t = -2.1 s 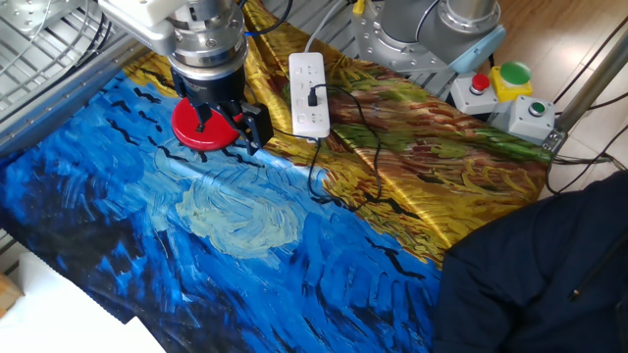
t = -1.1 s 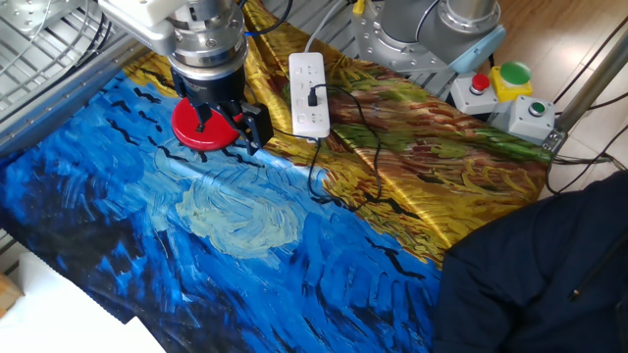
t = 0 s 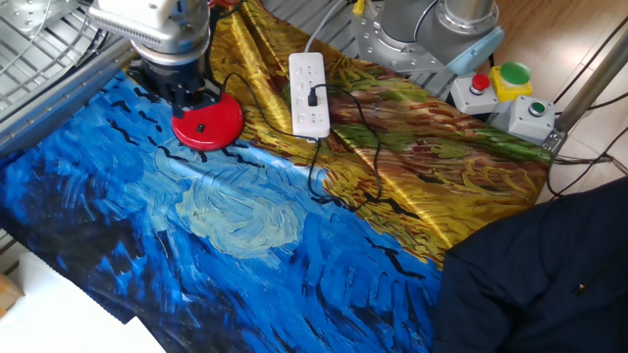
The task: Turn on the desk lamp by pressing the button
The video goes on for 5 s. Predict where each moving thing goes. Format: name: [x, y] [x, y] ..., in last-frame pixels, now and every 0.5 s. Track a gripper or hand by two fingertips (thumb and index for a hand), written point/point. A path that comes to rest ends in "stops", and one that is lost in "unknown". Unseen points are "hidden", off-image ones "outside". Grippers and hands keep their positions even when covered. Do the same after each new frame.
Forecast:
red desk lamp: [208, 80] [208, 80] [208, 80] [208, 80] [208, 80] [208, 80] [208, 80] [208, 80] [213, 78] [256, 94] [323, 171]
human hand on the right: outside outside outside outside outside outside [231, 100]/[238, 76] [231, 100]/[238, 76] [229, 95]/[238, 73] [241, 109]/[254, 94] [301, 212]/[305, 193]
gripper: [184, 112]/[183, 112] [175, 106]/[174, 105] [190, 78]/[189, 78] [191, 57]/[191, 57] [181, 73]/[181, 72] [169, 98]/[168, 98] [171, 108]/[170, 108] [172, 109]/[171, 109] [172, 107]/[172, 107] [183, 108]/[182, 108] [197, 136]/[197, 136]

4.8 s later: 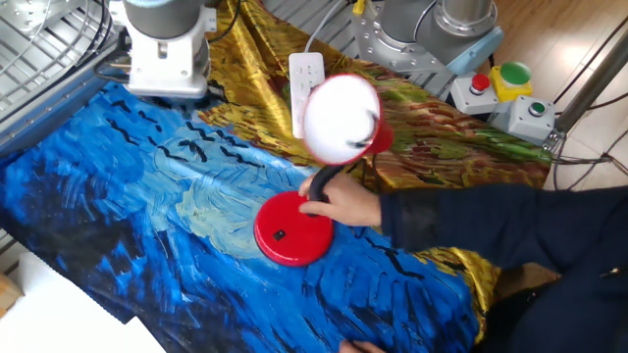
human hand on the right: [299, 208]/[300, 191] [303, 218]/[313, 195] [307, 218]/[316, 191] [315, 225]/[315, 195] [346, 230]/[337, 212] [367, 231]/[355, 226] [365, 229]/[356, 229] stops
gripper: [190, 113]/[189, 113] [201, 156]/[200, 156] [255, 190]/[254, 190] [266, 186]/[265, 186] [257, 181]/[257, 181] [252, 183]/[251, 183] [248, 195]/[248, 195] [258, 209]/[257, 209] [265, 212]/[265, 212] [269, 214]/[269, 214] [270, 215]/[269, 215]

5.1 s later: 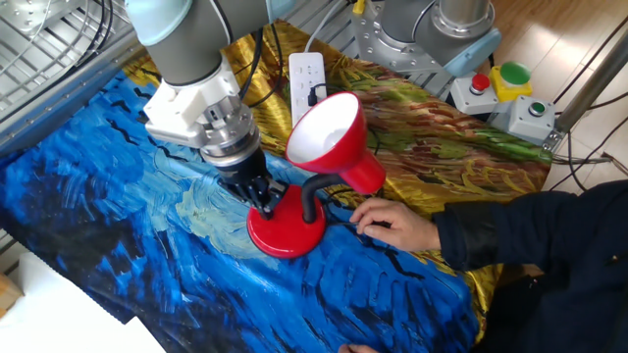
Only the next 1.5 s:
gripper: [269, 216]/[269, 216] [263, 216]/[263, 216] [246, 210]/[246, 210] [225, 185]/[225, 185]

